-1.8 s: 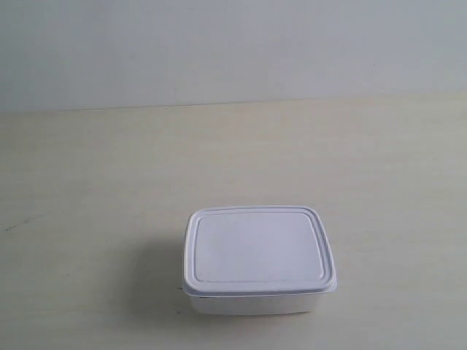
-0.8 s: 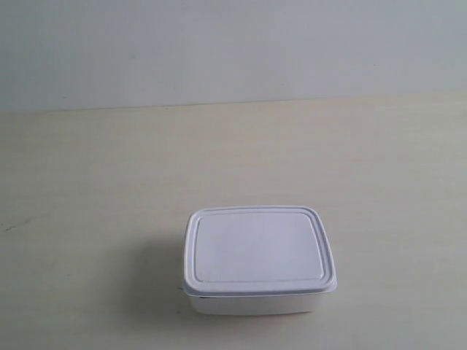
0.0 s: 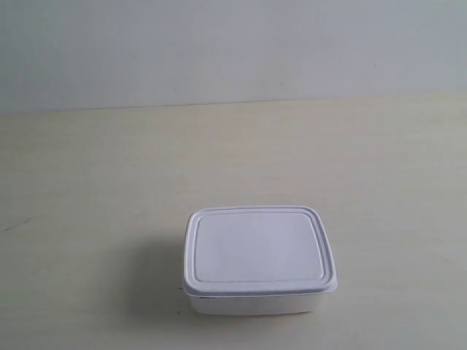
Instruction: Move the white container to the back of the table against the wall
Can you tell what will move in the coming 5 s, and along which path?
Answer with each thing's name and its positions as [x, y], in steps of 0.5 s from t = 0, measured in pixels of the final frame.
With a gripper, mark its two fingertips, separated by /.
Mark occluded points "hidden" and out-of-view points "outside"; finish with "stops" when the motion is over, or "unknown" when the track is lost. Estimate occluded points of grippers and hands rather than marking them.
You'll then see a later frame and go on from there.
white lidded plastic container: [259, 260] [259, 260] [259, 260] [259, 260] [259, 260] [261, 256] [263, 250] [260, 243] [262, 239] [265, 233] [264, 224]
robot's left gripper: outside [43, 27]/[45, 28] [135, 293]/[136, 294] outside [165, 335]/[166, 336] [181, 329]/[182, 330] [194, 299]/[195, 299] [211, 302]/[212, 302] [214, 314]/[216, 314] [224, 300]/[225, 300] [217, 280]/[218, 280]
robot's right gripper: outside [324, 77]/[325, 77] [342, 254]/[344, 253] [330, 292]/[332, 292] [310, 323]/[311, 321] [304, 316]/[305, 315] [305, 307]/[307, 306] [287, 286]/[288, 285] [303, 281]/[304, 280] [306, 284]/[307, 283] [289, 267]/[290, 266]

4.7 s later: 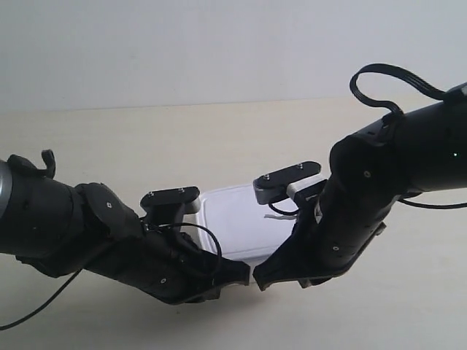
white lidded plastic container: [266, 230] [263, 220] [258, 211] [258, 209] [258, 198] [258, 186] [259, 184] [260, 182] [259, 180] [258, 177] [256, 171]
robot's left gripper: [222, 292]/[223, 292] [216, 270]/[218, 270] [213, 248]/[214, 248] [209, 249]/[210, 248] [186, 211]/[187, 210] [187, 214]/[188, 214] [208, 224]/[209, 224] [224, 229]/[225, 229] [228, 225]/[230, 225] [231, 209]/[232, 209] [236, 203]/[237, 203]
robot's right gripper: [300, 281]/[301, 280] [286, 268]/[288, 267] [275, 260]/[276, 260] [271, 258]/[272, 257] [257, 244]/[258, 244] [265, 227]/[266, 227] [283, 205]/[284, 205] [314, 216]/[315, 216] [305, 210]/[306, 210] [297, 206]/[298, 206] [287, 197]/[288, 197]

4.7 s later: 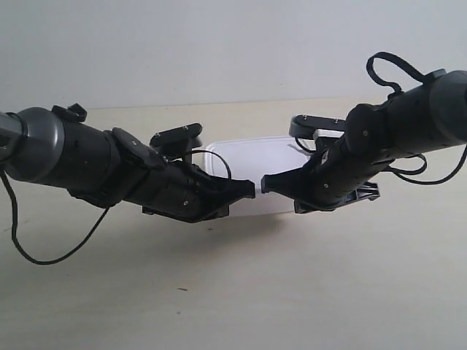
white lidded plastic container: [258, 176] [255, 167] [252, 159] [249, 153] [248, 151] [247, 146] [246, 140] [244, 131] [243, 124] [243, 120] [242, 117]
robot's left gripper: [230, 210]/[232, 210] [233, 199]/[234, 199] [218, 190]/[220, 190] [229, 190]/[230, 190] [234, 181]/[235, 181] [231, 173]/[232, 173] [225, 164]/[226, 163] [222, 152]/[224, 152] [212, 146]/[213, 146] [211, 138]/[212, 138] [210, 134]/[211, 133]
robot's right gripper: [296, 208]/[297, 208] [282, 189]/[284, 189] [277, 189]/[279, 189] [273, 175]/[274, 176] [275, 178]/[277, 178] [287, 171]/[288, 171] [281, 161]/[282, 161] [269, 150]/[270, 150] [259, 143]/[260, 143] [258, 139]/[259, 139] [255, 132]/[256, 132]

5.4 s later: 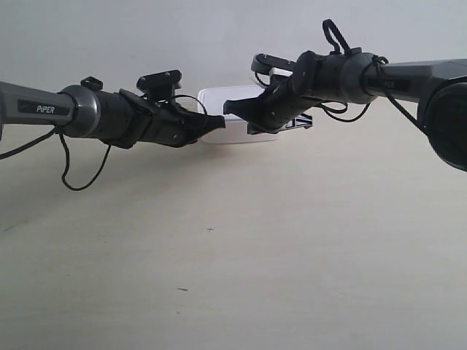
robot's left gripper: [203, 132]/[204, 131] [202, 127]/[203, 127] [187, 109]/[188, 109] [160, 95]/[161, 94] [130, 101]/[131, 101] [128, 107]/[130, 107] [128, 108]/[129, 108] [128, 108]/[129, 108] [116, 95]/[117, 95] outside outside
robot's right gripper: [249, 130]/[250, 130] [248, 128]/[249, 128] [244, 122]/[245, 122] [238, 123]/[239, 123] [241, 123]/[242, 123] [244, 117]/[244, 117] [240, 122]/[240, 122] [233, 129]/[234, 128] [251, 66]/[252, 66] outside outside

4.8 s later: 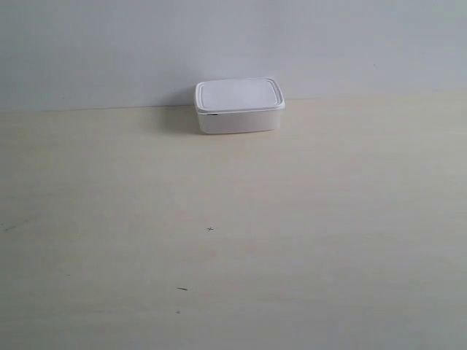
robot's right gripper: outside outside outside outside [461, 260]/[462, 261] [460, 262]/[461, 262] [459, 262]/[460, 262] outside outside outside outside

